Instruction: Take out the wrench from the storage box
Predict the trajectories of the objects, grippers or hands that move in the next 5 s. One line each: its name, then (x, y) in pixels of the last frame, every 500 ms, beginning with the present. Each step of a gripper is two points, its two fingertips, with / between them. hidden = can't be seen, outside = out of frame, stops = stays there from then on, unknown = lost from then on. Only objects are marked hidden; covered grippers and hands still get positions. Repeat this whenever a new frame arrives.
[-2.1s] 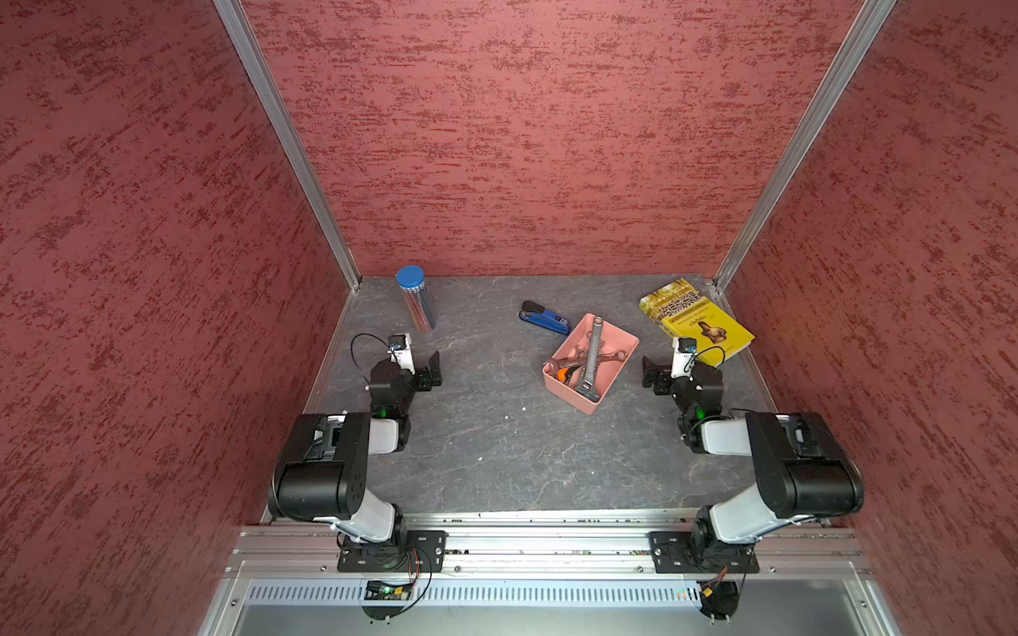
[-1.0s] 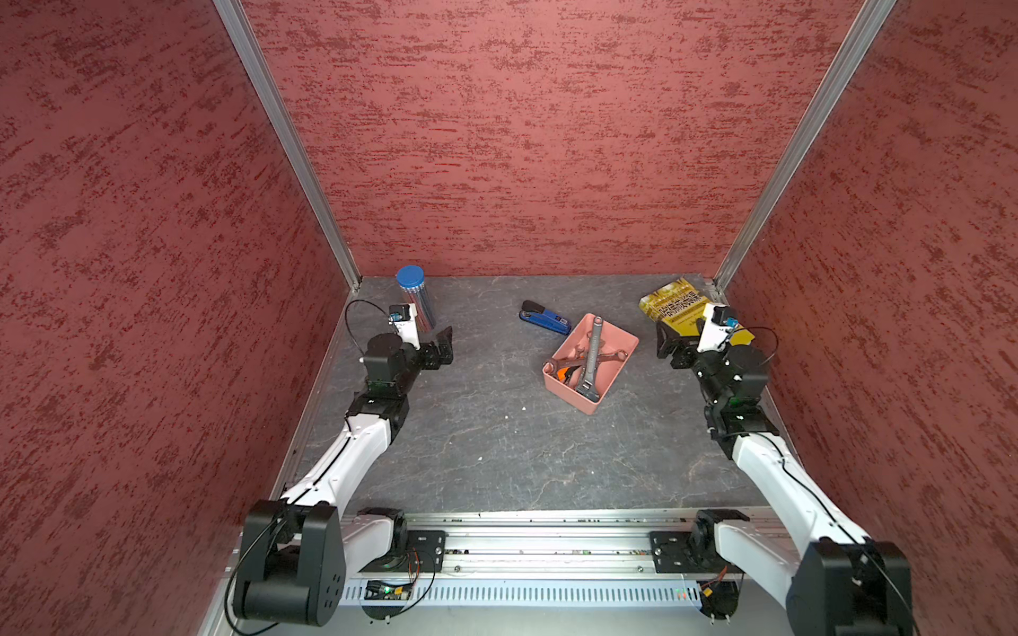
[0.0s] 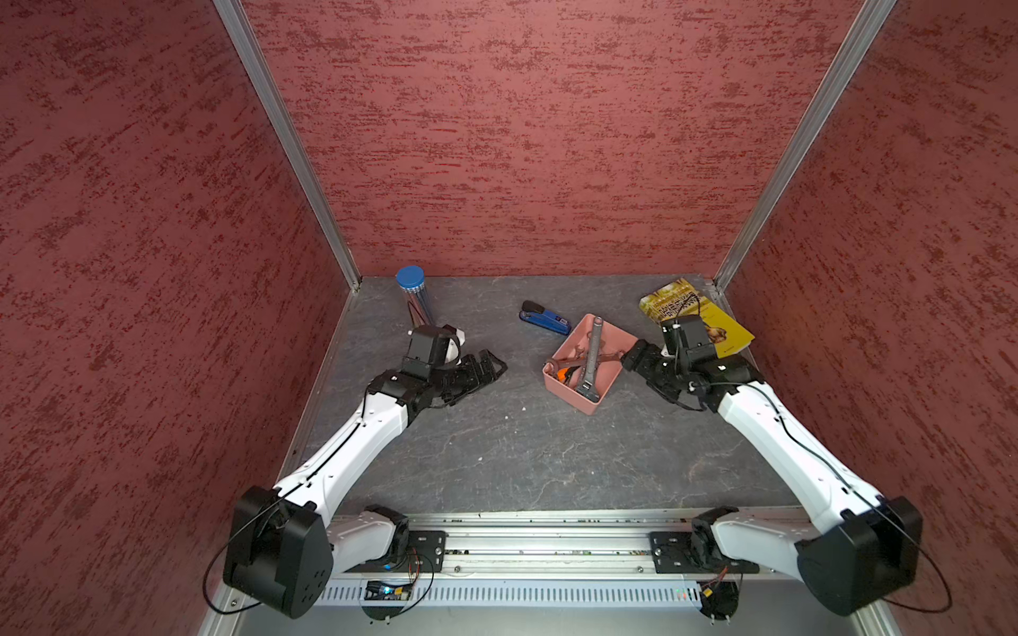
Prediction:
pink storage box: (590, 363) (590, 363) (588, 363) (567, 375) (551, 386) (537, 396) stops
large silver adjustable wrench: (592, 361) (592, 361) (592, 361) (571, 374) (553, 384) (536, 393) stops
long combination wrench: (587, 359) (587, 359) (587, 359) (563, 376) (545, 388) (531, 399) stops
small silver wrench: (581, 372) (581, 372) (581, 372) (560, 387) (546, 399) (534, 408) stops
orange-handled wrench: (571, 367) (571, 367) (571, 367) (551, 385) (535, 398) (521, 408) stops
robot's left gripper: (477, 385)/(506, 367) (484, 380)/(514, 363) (485, 382)/(515, 364) (482, 382)/(513, 366) (467, 385)/(499, 367) (462, 390)/(493, 372) (447, 385)/(477, 365) (438, 385)/(468, 365) (436, 393)/(465, 372) stops
robot's right gripper: (622, 359)/(650, 380) (609, 366)/(627, 378) (610, 381)/(612, 382) (596, 388)/(598, 388) (565, 403)/(566, 403) (559, 394)/(569, 394) (531, 375)/(551, 372) (520, 384)/(537, 380) (523, 388)/(536, 386) (531, 384)/(540, 382) (535, 380)/(544, 379)

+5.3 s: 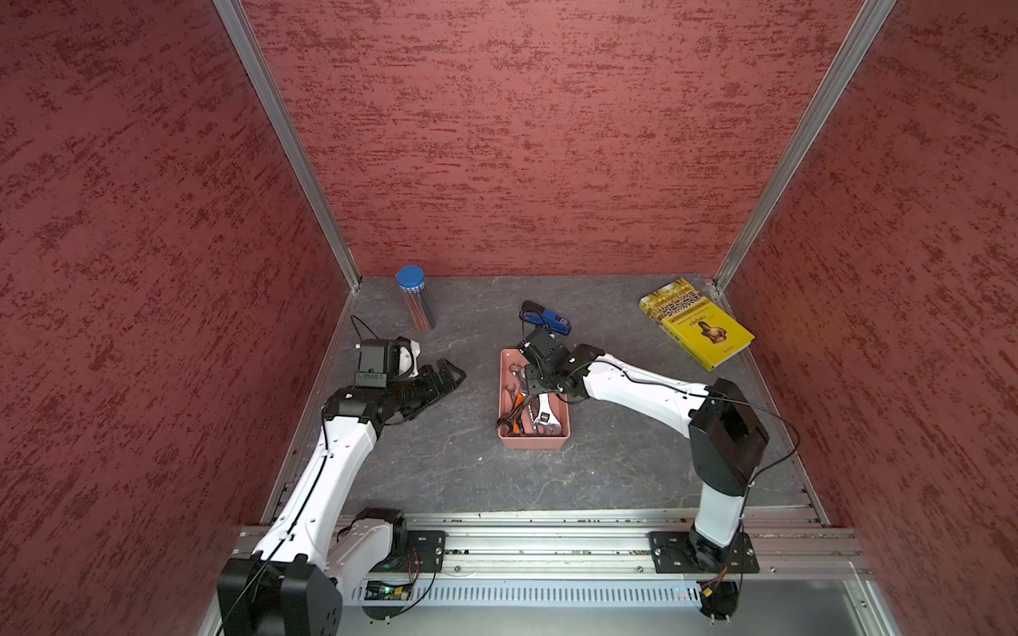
large silver adjustable wrench: (541, 390) (553, 386) (575, 378) (606, 393) (595, 401) stops
robot's left gripper: (435, 396)/(465, 375) (437, 396)/(466, 375) (460, 387)/(489, 369) stops
robot's right gripper: (536, 377)/(546, 376) (538, 370)/(547, 369) (571, 353)/(581, 353) (599, 383)/(608, 384) (589, 391)/(597, 391) (586, 392)/(595, 392) (584, 390)/(595, 391) (585, 383)/(599, 384) (544, 362)/(563, 369) (525, 386)/(543, 399) (519, 400)/(532, 410)

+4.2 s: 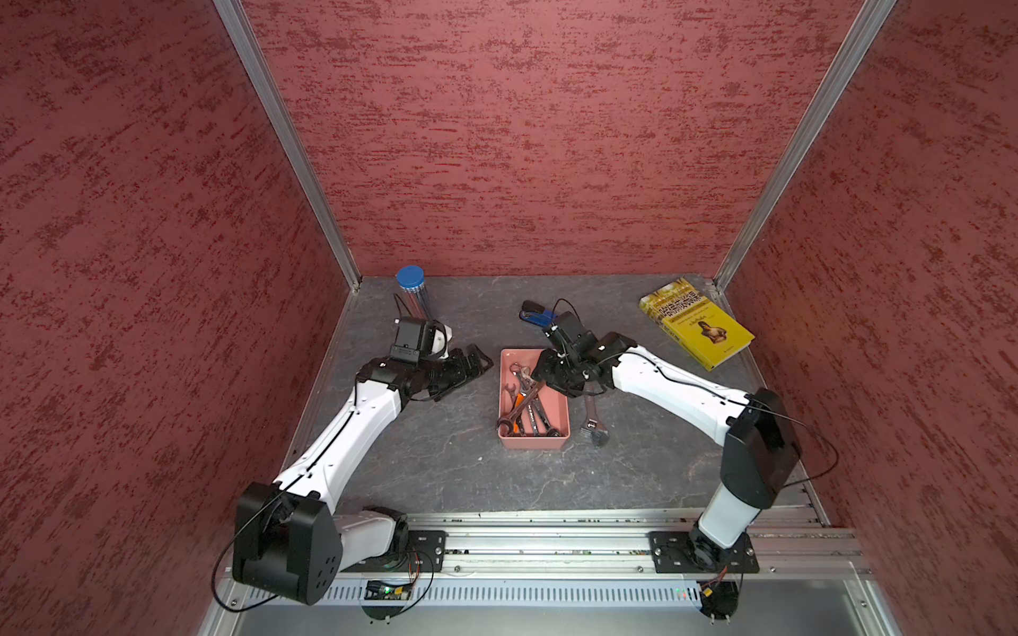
long combination wrench: (528, 401) (528, 401) (529, 400) (536, 395) (543, 390) (568, 392) (597, 394) (620, 396) stops
robot's left gripper: (462, 382)/(492, 364) (466, 381)/(497, 364) (465, 386)/(496, 369) (466, 388)/(496, 371) (467, 384)/(497, 367) (480, 384)/(511, 369) (480, 384)/(512, 369) (480, 385)/(512, 369) (481, 387)/(513, 371) (483, 384)/(514, 368) (483, 379)/(515, 364)
robot's right gripper: (533, 375)/(553, 385) (523, 396)/(539, 408) (519, 399)/(527, 406) (521, 398)/(526, 403) (534, 384)/(539, 388) (595, 366)/(601, 369) (622, 400)/(629, 401) (616, 400)/(622, 400) (615, 400)/(622, 400) (612, 400)/(622, 400) (599, 359)/(616, 361)

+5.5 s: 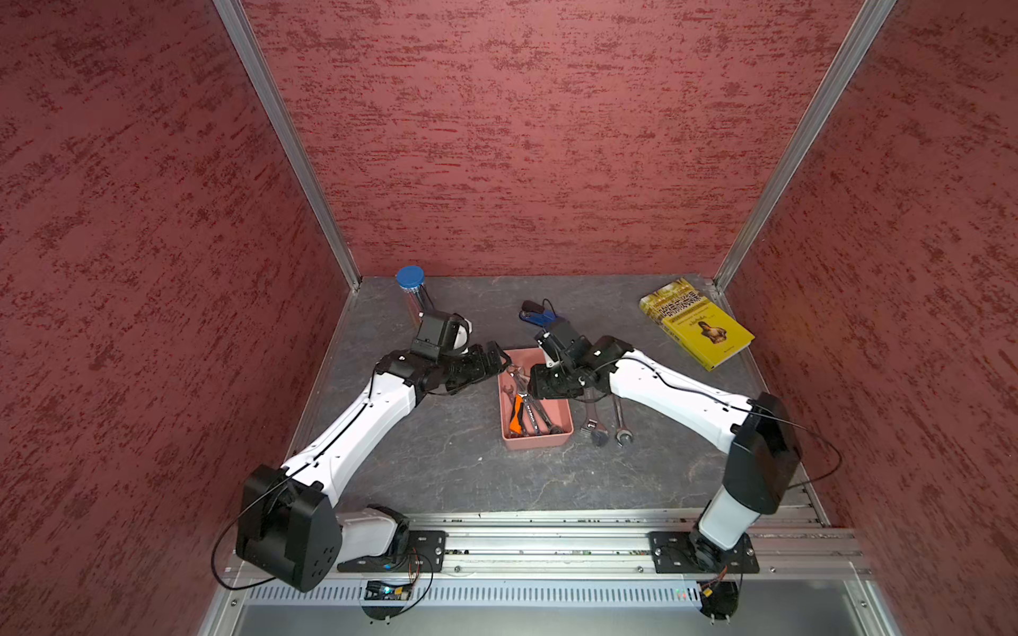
small silver wrench: (531, 410) (531, 410) (531, 410) (530, 410) (530, 407) (545, 394) (596, 385) (642, 395) stops
robot's left gripper: (478, 376)/(510, 361) (474, 388)/(506, 372) (471, 392)/(502, 375) (469, 397)/(500, 380) (469, 398)/(500, 380) (471, 395)/(502, 377) (484, 389)/(515, 373) (496, 380)/(528, 365) stops
robot's right gripper: (531, 388)/(549, 388) (525, 404)/(539, 403) (525, 408)/(534, 408) (525, 411)/(533, 411) (527, 400)/(528, 400) (530, 386)/(531, 386) (610, 363)/(611, 363) (641, 388)/(642, 388) (637, 392)/(638, 392) stops

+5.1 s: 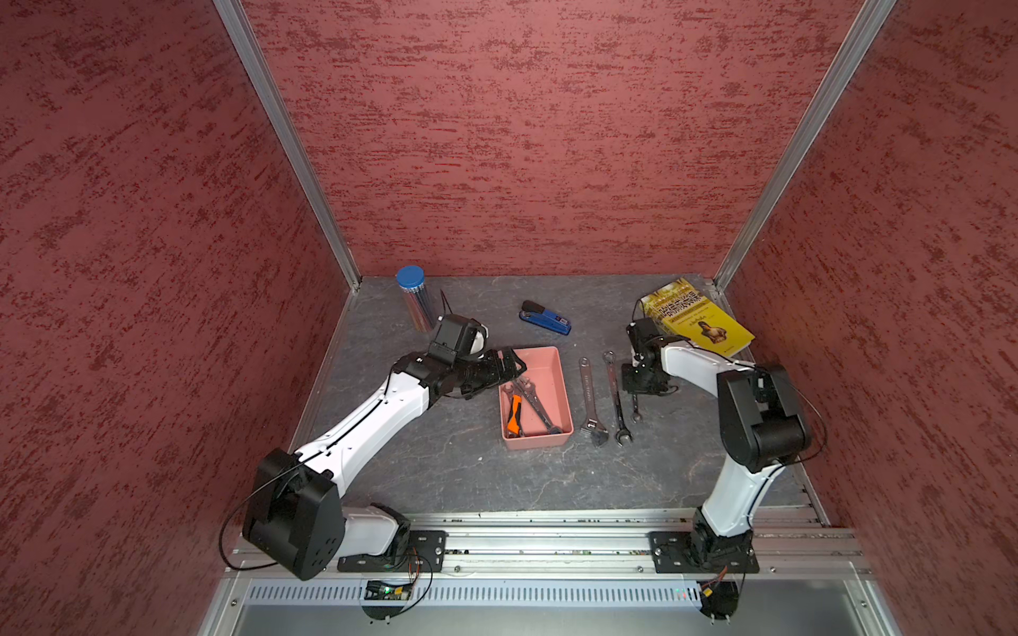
medium combination wrench: (533, 399) (533, 399) (533, 399) (533, 399) (533, 399) (533, 399) (537, 397) (573, 385) (640, 397) (654, 400) (655, 401)
robot's left gripper: (493, 382)/(526, 368) (486, 383)/(518, 367) (476, 379)/(508, 363) (470, 391)/(502, 374) (470, 391)/(502, 374) (471, 393)/(503, 375) (474, 393)/(505, 376) (488, 388)/(520, 372) (513, 385)/(546, 372) (524, 386)/(558, 375) (522, 385)/(557, 374)
robot's right gripper: (631, 389)/(641, 390) (612, 349)/(624, 351) (527, 395)/(543, 391) (526, 404)/(537, 399) (526, 401)/(535, 396) (527, 398)/(532, 396) (529, 381)/(534, 380) (559, 361)/(565, 360) (638, 379)/(643, 379) (652, 391)/(657, 392) (654, 392)/(659, 393)

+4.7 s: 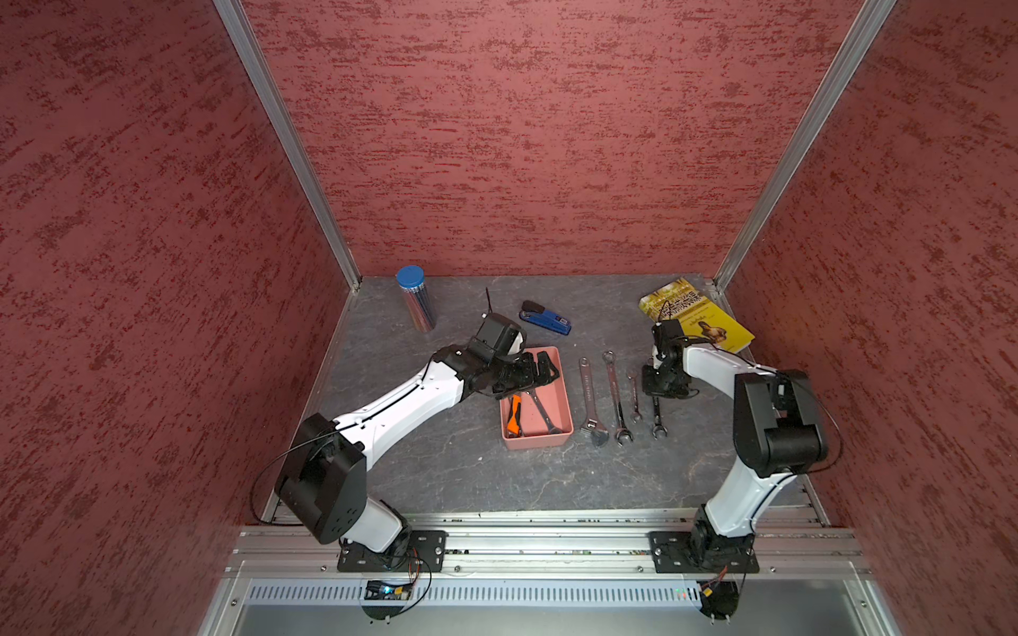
orange-handled wrench: (515, 410) (515, 410) (515, 410) (515, 410) (515, 410) (515, 410) (514, 410) (514, 410) (514, 410) (516, 404) (497, 400)
robot's left gripper: (524, 386)/(558, 375) (522, 386)/(556, 375) (529, 383)/(564, 373) (518, 391)/(557, 388) (513, 394)/(551, 392) (515, 400)/(539, 400) (510, 400)/(529, 401) (511, 403)/(520, 403) (512, 403)/(521, 404) (515, 391)/(524, 392) (503, 379)/(513, 379)
robot's right gripper: (653, 392)/(658, 393) (652, 392)/(662, 393) (646, 372)/(661, 375) (623, 342)/(644, 348) (603, 369)/(625, 380) stops

